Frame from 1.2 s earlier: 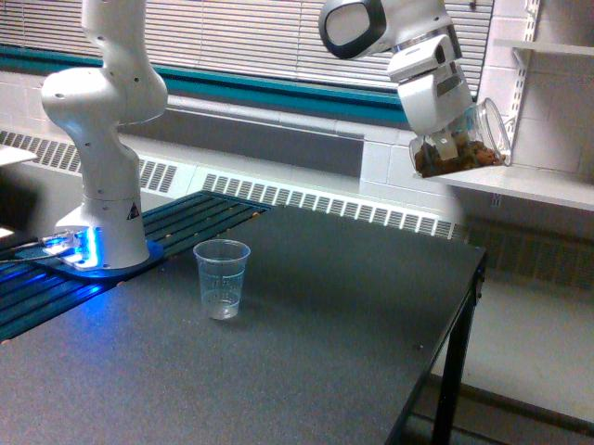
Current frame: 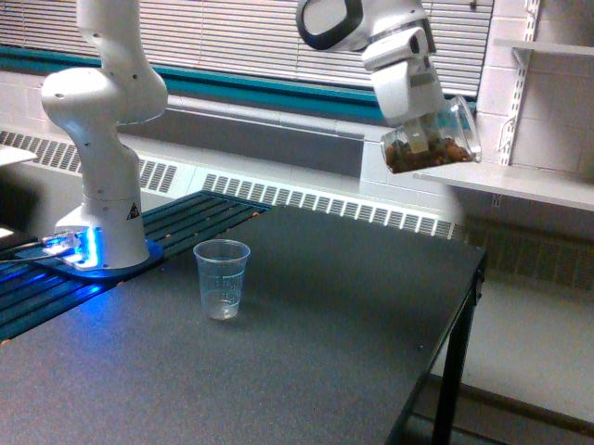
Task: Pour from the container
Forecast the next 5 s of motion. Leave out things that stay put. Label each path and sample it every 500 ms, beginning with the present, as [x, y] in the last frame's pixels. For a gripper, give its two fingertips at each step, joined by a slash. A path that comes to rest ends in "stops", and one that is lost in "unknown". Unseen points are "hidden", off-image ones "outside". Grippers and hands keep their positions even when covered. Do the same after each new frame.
clear pouring jar: [432, 138] [392, 136] [352, 133] [303, 141] [260, 150] [230, 159] [212, 167] [207, 173] [202, 179] [200, 172] [199, 171]
brown almonds: [425, 156] [386, 153] [347, 150] [297, 157] [255, 165] [224, 172] [206, 178] [202, 184] [198, 189] [196, 182] [197, 181]
gripper: [425, 153]/[426, 152] [395, 145]/[396, 145] [350, 145]/[352, 145] [300, 153]/[302, 153] [256, 161]/[258, 161] [227, 172]/[229, 172] [203, 172]/[206, 172] [202, 180]/[205, 180] [199, 189]/[202, 188] [195, 181]/[198, 181] [197, 175]/[201, 175]

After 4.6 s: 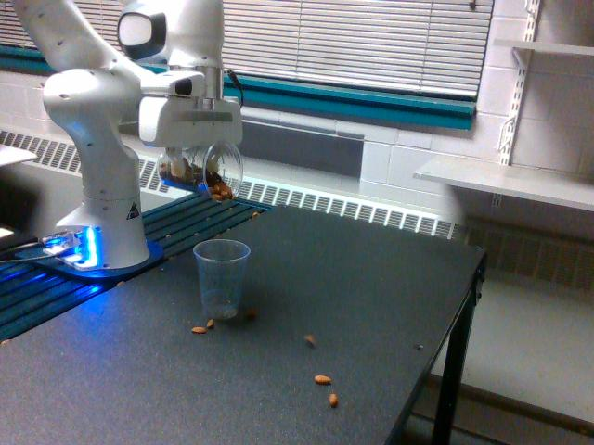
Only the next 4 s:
clear pouring jar: [200, 170] [199, 172] [200, 185] [202, 199] [208, 204] stops
brown almonds: [197, 180] [197, 181] [203, 200] [209, 219] [221, 258] [226, 296] [226, 305] stops
gripper: [196, 178]/[199, 178] [195, 178]/[199, 177] [188, 193]/[191, 192] [193, 206]/[197, 205] [206, 209]/[209, 208] stops

